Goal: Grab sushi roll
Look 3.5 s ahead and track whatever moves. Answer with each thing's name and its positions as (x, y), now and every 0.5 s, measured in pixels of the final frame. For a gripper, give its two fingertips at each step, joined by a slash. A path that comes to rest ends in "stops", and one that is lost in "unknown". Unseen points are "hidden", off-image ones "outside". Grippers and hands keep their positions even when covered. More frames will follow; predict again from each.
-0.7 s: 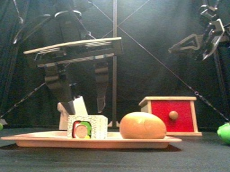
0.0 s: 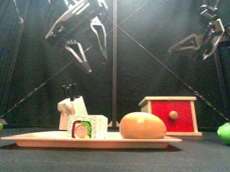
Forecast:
robot's left gripper: (88, 71)/(107, 60) (97, 57)/(111, 36) (91, 73)/(106, 56) (85, 82)/(108, 70) (85, 97)/(114, 88) (81, 111)/(112, 104) (84, 120)/(115, 114) (85, 120)/(113, 115)

